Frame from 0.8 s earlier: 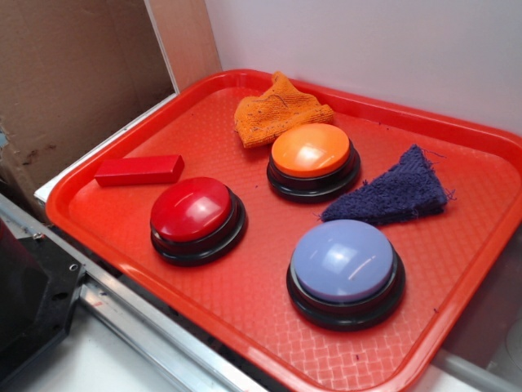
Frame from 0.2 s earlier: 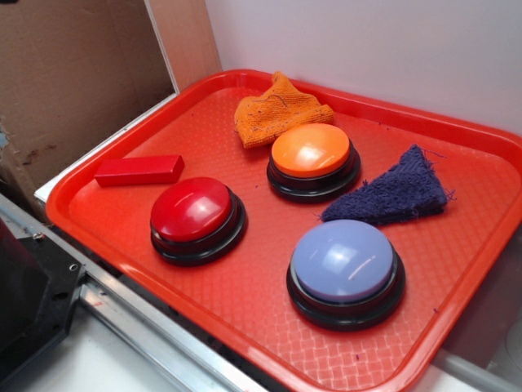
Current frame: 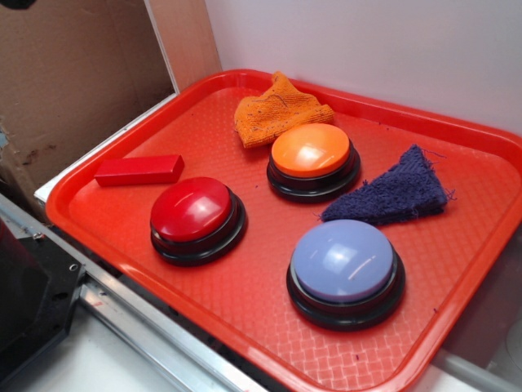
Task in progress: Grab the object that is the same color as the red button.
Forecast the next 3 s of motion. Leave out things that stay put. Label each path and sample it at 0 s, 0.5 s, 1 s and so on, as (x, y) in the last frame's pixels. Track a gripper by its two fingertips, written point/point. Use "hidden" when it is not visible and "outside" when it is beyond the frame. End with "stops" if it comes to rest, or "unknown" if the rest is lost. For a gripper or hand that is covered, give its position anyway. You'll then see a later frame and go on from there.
robot's right gripper: outside (36, 22)/(28, 44) (58, 56)/(39, 78) (67, 92)/(65, 123) (108, 131)/(109, 165) (124, 145)/(125, 176) (138, 163)/(139, 189)

